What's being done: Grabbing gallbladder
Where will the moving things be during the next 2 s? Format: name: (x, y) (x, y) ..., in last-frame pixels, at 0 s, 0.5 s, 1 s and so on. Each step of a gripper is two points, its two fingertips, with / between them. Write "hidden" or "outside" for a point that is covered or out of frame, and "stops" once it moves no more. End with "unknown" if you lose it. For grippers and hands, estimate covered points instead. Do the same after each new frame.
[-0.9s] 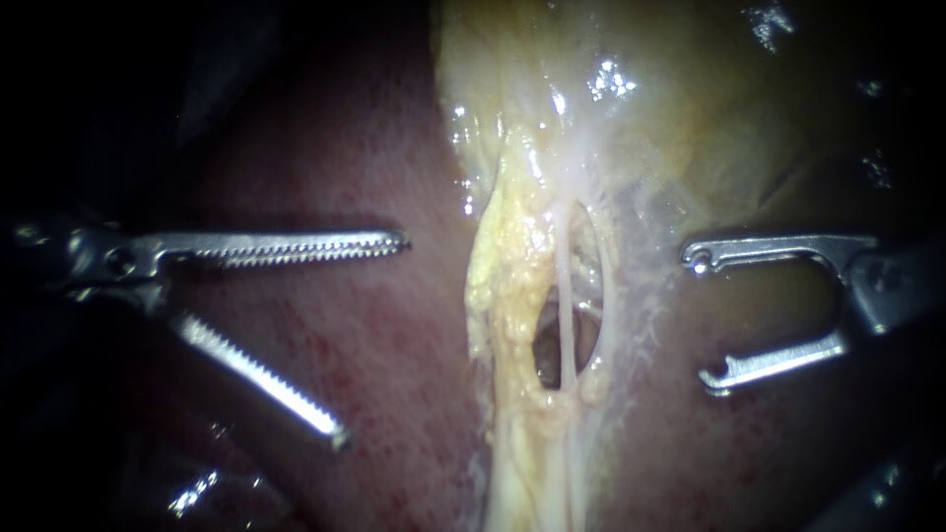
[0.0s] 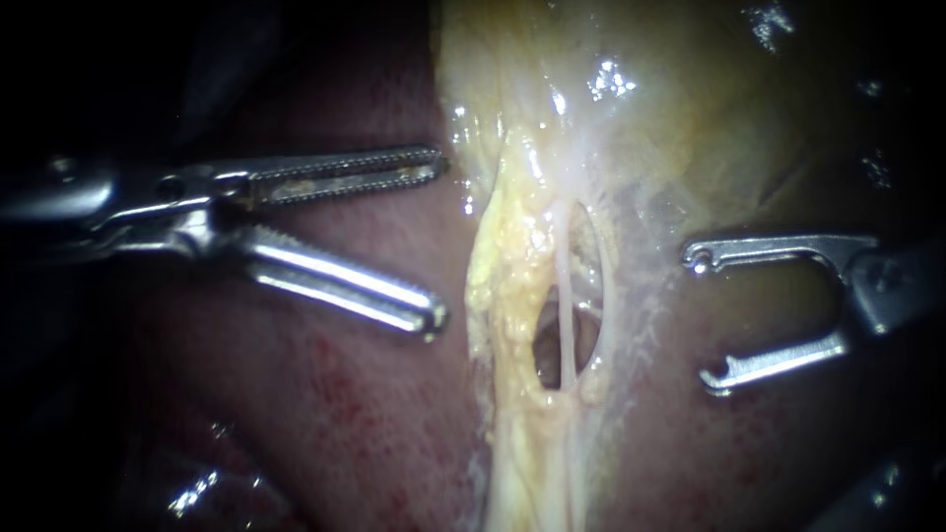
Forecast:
left gripper: (445, 163)/(445, 321) (511, 165)/(519, 270) (527, 182)/(524, 217) (524, 188)/(518, 207) (522, 189)/(516, 208)

